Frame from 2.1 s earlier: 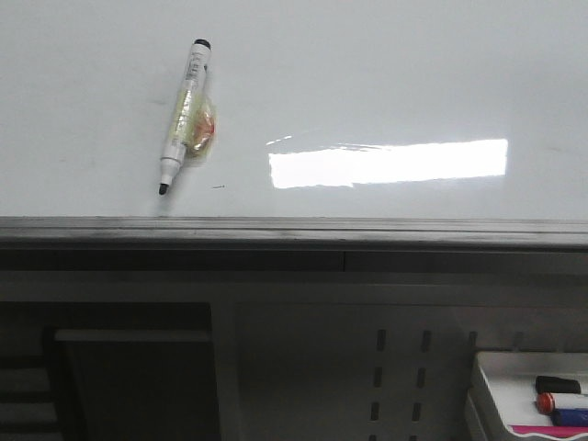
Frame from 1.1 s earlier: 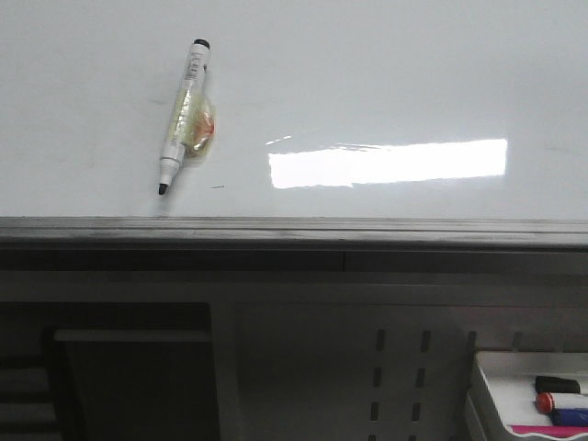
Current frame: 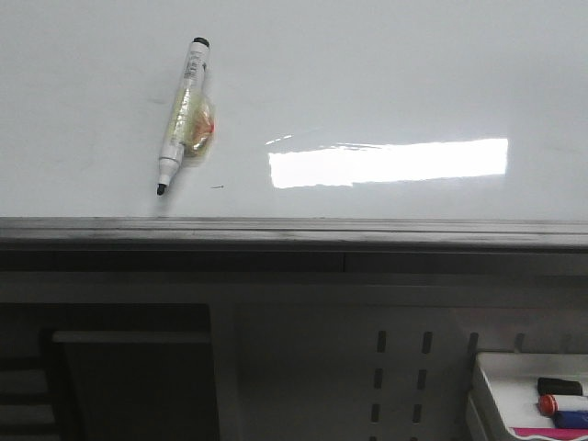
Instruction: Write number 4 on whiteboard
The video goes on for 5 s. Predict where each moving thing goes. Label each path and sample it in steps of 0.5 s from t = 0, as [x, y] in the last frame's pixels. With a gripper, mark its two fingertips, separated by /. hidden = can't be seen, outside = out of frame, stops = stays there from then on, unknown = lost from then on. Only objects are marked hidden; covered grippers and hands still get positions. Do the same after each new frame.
white marker with taped red magnet: [185, 116] [185, 116] [185, 116] [185, 116] [185, 116] [191, 108] [202, 95] [237, 137] [247, 146] [249, 147] [251, 149]
left gripper: outside outside outside [115, 132]/[46, 146] [173, 138]/[113, 151] [191, 154]/[148, 155] [181, 175]/[162, 157] [190, 229]/[192, 186] [206, 226]/[206, 178] [204, 225]/[206, 178] [211, 220]/[219, 157]
right gripper: outside outside outside outside outside outside [566, 37]/[586, 28] [364, 75]/[426, 62] [225, 153]/[297, 135] [215, 190]/[273, 169] [226, 190]/[261, 175]

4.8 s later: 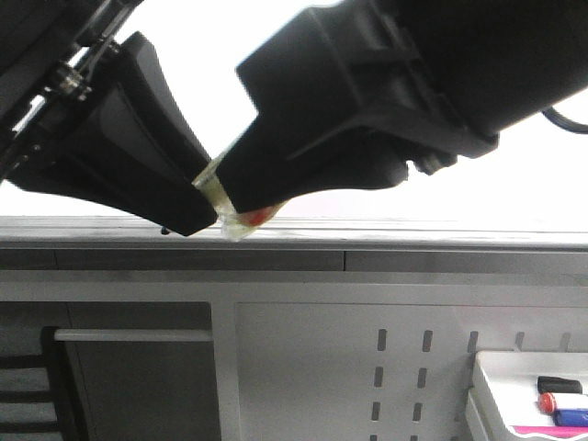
white marker with taped red magnet: [251, 148] [252, 150] [351, 78] [401, 37] [395, 49] [345, 98] [354, 107] [510, 104] [512, 22] [466, 69] [421, 116]
left gripper: [202, 224]/[206, 176] [225, 215]/[240, 129] outside outside outside outside outside outside outside outside outside
right gripper: [228, 192]/[262, 175] [224, 186]/[261, 175] [324, 98]/[358, 96] [366, 50]/[393, 44] [361, 66]/[397, 64] [312, 123]/[351, 119] [321, 132]/[361, 127] [477, 124]/[508, 117] [483, 33]/[517, 29] [438, 82]/[471, 78] [393, 132]/[425, 127]

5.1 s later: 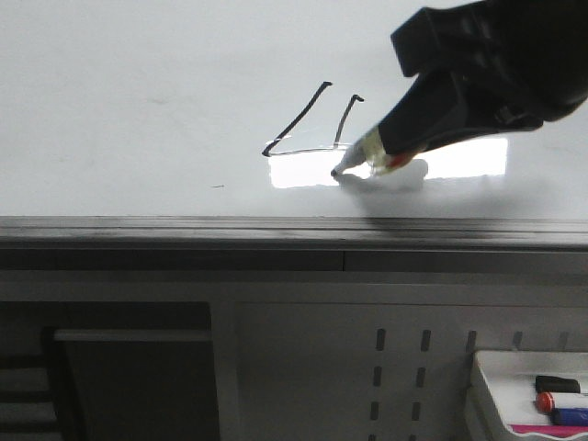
white marker with taped red magnet: [412, 125] [393, 137] [293, 96] [218, 97] [218, 84] [218, 71] [206, 62] [165, 67] [201, 72] [211, 75] [213, 76]
left gripper: outside outside outside [164, 153]/[180, 94] [183, 153]/[182, 105] [203, 154]/[184, 115] [211, 146]/[178, 122] [188, 115]/[155, 115] [225, 118]/[188, 119] [235, 119]/[197, 121] [237, 121]/[200, 123]
right gripper: [384, 141]/[415, 137] [369, 162]/[401, 152] [288, 147]/[321, 121] [213, 173]/[253, 138] outside outside outside outside outside outside outside

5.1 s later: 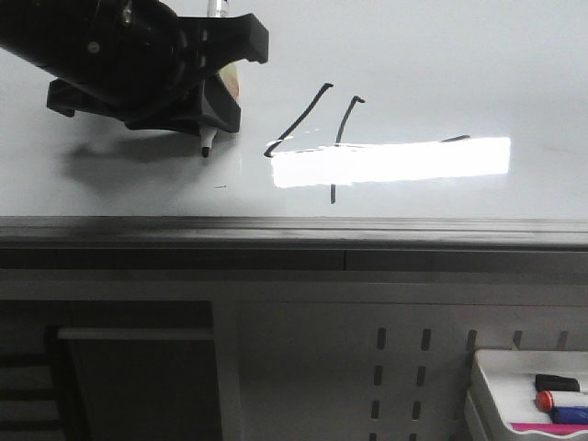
white marker with taped red magnet: [213, 76] [214, 80] [215, 85] stops
left gripper: [237, 121]/[200, 123] [243, 119]/[203, 124] [262, 111]/[202, 125] [285, 100]/[198, 126] outside outside outside outside outside outside outside

